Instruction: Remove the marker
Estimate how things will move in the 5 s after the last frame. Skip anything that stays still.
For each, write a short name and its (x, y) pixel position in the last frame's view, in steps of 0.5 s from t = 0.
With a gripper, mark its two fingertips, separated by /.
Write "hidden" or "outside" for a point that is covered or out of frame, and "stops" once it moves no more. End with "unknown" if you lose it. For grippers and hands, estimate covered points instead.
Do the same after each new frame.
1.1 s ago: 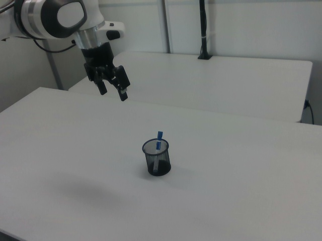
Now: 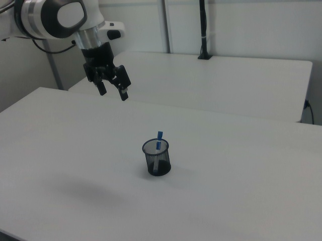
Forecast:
blue and white marker: (158, 152) (158, 152) (158, 152) (158, 152) (160, 153) (156, 142) (149, 126) (140, 114) (119, 134) (115, 146) (111, 159)
gripper: (125, 99)/(105, 94) (151, 106)/(127, 107) (169, 119)/(147, 120) (172, 130)/(152, 131) (166, 136)/(158, 136) (165, 133)/(161, 133) (166, 106)/(162, 106) (146, 95)/(141, 95) (127, 121)/(123, 119) (119, 146)/(115, 144) (118, 152)/(115, 151)

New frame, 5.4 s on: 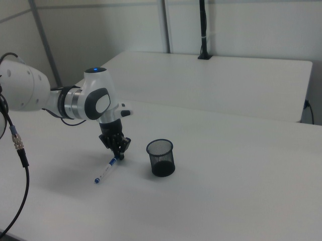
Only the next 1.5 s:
gripper: (122, 158)/(118, 157) (129, 153)/(116, 149) (124, 125)/(106, 120) (112, 104)/(95, 97)

